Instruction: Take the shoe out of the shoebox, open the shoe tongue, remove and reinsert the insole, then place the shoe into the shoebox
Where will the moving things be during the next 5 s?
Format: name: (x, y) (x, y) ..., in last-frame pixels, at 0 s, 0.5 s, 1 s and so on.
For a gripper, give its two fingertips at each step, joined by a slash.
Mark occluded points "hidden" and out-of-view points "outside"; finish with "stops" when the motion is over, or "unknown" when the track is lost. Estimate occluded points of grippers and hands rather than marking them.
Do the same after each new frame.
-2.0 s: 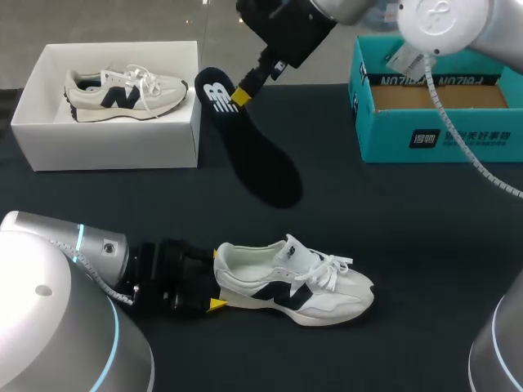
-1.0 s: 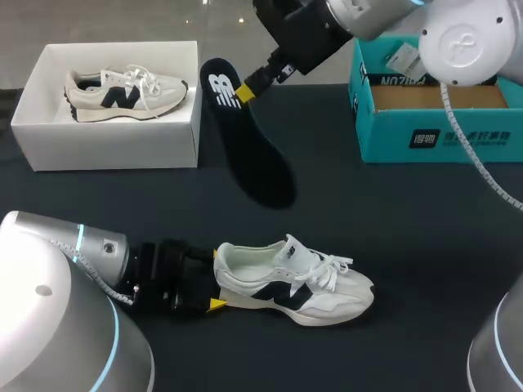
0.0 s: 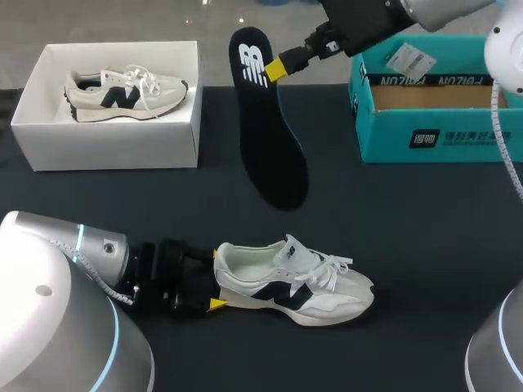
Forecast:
black and blue insole: (268, 122) (292, 111) (295, 109) (298, 107) stops
robot's left gripper: (227, 267)/(225, 303) (227, 267)/(225, 303) (227, 267)/(225, 303) (222, 264)/(220, 303) (210, 262)/(207, 302) (199, 251)/(187, 292) (191, 235)/(177, 278) (198, 217)/(181, 259) (200, 216)/(184, 257) (207, 218)/(189, 260) (237, 213)/(220, 254)
robot's right gripper: (270, 73)/(270, 73) (297, 64)/(297, 64) (301, 58)/(301, 58) stops

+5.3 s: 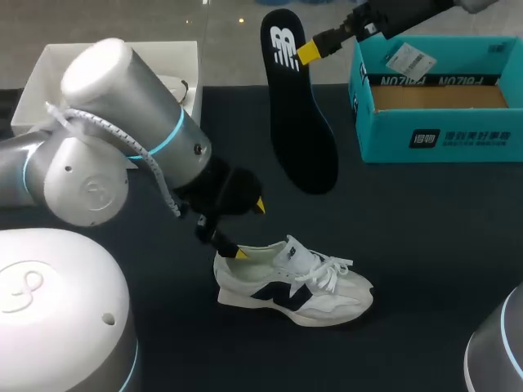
white sneaker: (292, 284) (292, 284) (292, 284) (292, 285) (293, 288) (291, 291) (280, 295) (266, 295) (266, 308) (271, 311) (276, 311)
black and blue insole: (298, 106) (298, 106) (298, 106) (302, 102) (330, 91) (354, 82) (358, 80) stops
robot's left gripper: (259, 215)/(243, 256) (268, 223)/(256, 260) (274, 241)/(267, 262) (271, 255)/(270, 257) (272, 258)/(271, 260) (272, 261)/(270, 263) (271, 259)/(269, 261) (274, 256)/(271, 257) (277, 270)/(275, 270) (286, 277)/(281, 278) (316, 261)/(279, 274)
robot's right gripper: (301, 58)/(302, 58) (301, 58)/(302, 58) (301, 58)/(302, 58) (303, 54)/(303, 54) (339, 45)/(339, 45) (365, 30)/(366, 30) stops

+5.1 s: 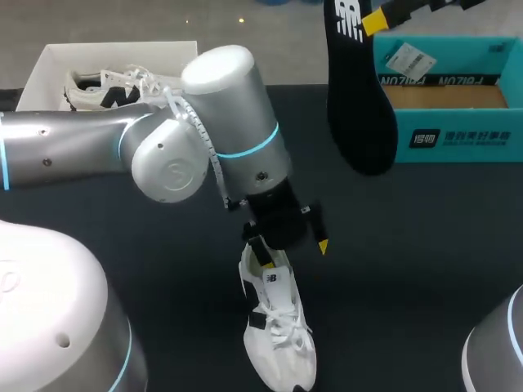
robot's left gripper: (319, 251)/(278, 269) (294, 209)/(259, 241) (278, 206)/(250, 244) (276, 207)/(251, 246) (275, 205)/(251, 245) (252, 183)/(234, 223) (243, 168)/(232, 210) (261, 142)/(254, 186) (284, 136)/(277, 181) stops

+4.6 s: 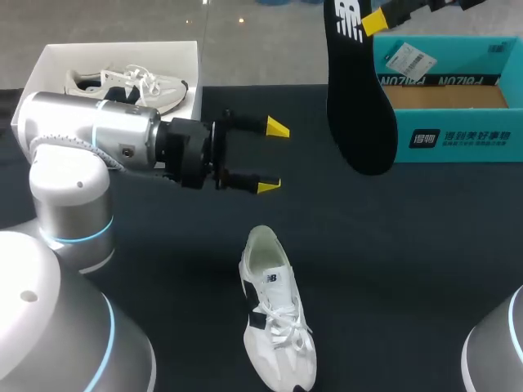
black and blue insole: (358, 80) (358, 80) (358, 82) (355, 94) (343, 125) (330, 152) (317, 164) (308, 164) (301, 159) (299, 160) (296, 168)
robot's left gripper: (288, 136)/(280, 180) (288, 136)/(280, 181) (288, 136)/(280, 181) (289, 136)/(283, 180) (287, 128)/(284, 169) (282, 128)/(283, 166) (285, 133)/(286, 168) (289, 143)/(289, 174) (294, 155)/(293, 175) (293, 164)/(293, 166) (290, 166)/(290, 168)
robot's right gripper: (365, 29)/(366, 29) (365, 29)/(366, 29) (365, 29)/(366, 29) (366, 41)/(366, 41) (359, 72)/(359, 72) (348, 99)/(349, 99) (331, 116)/(332, 117) (323, 113)/(323, 114) (317, 109)/(317, 110) (317, 111)/(317, 111) (316, 103)/(327, 114)

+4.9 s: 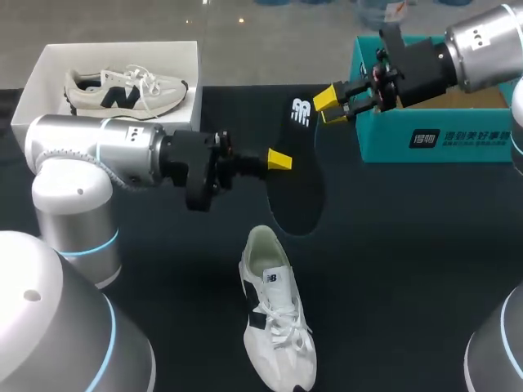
black and blue insole: (297, 167) (293, 174) (293, 178) (293, 180) (293, 180) (293, 180) (293, 180) (293, 180) (293, 181) (289, 180) (287, 180)
robot's left gripper: (291, 165)/(290, 167) (287, 170)/(287, 172) (288, 173)/(287, 175) (288, 174)/(288, 176) (288, 174)/(288, 176) (288, 174)/(288, 176) (289, 174)/(288, 176) (289, 174)/(288, 176) (290, 174)/(289, 177) (284, 174)/(283, 178) (282, 172)/(281, 175)
robot's right gripper: (315, 106)/(323, 116) (326, 106)/(348, 109) (330, 116)/(352, 107) (329, 112)/(351, 103) (332, 123)/(353, 110) (321, 143)/(344, 125) (326, 153)/(351, 134) (323, 150)/(348, 131) stops

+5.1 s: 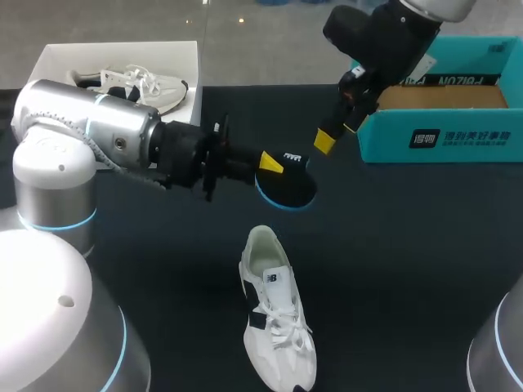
black and blue insole: (287, 180) (288, 173) (279, 168) (278, 161) (278, 151) (274, 149) (273, 151) (274, 148) (277, 146) (281, 142) (283, 141)
robot's left gripper: (282, 172)/(281, 175) (281, 169)/(280, 173) (271, 166)/(270, 169) (272, 165)/(271, 168) (273, 149)/(271, 152) (266, 146)/(265, 148) (267, 149)/(266, 150) (268, 140)/(268, 140) (270, 137)/(271, 136) (277, 129)/(277, 128) (278, 130)/(278, 128)

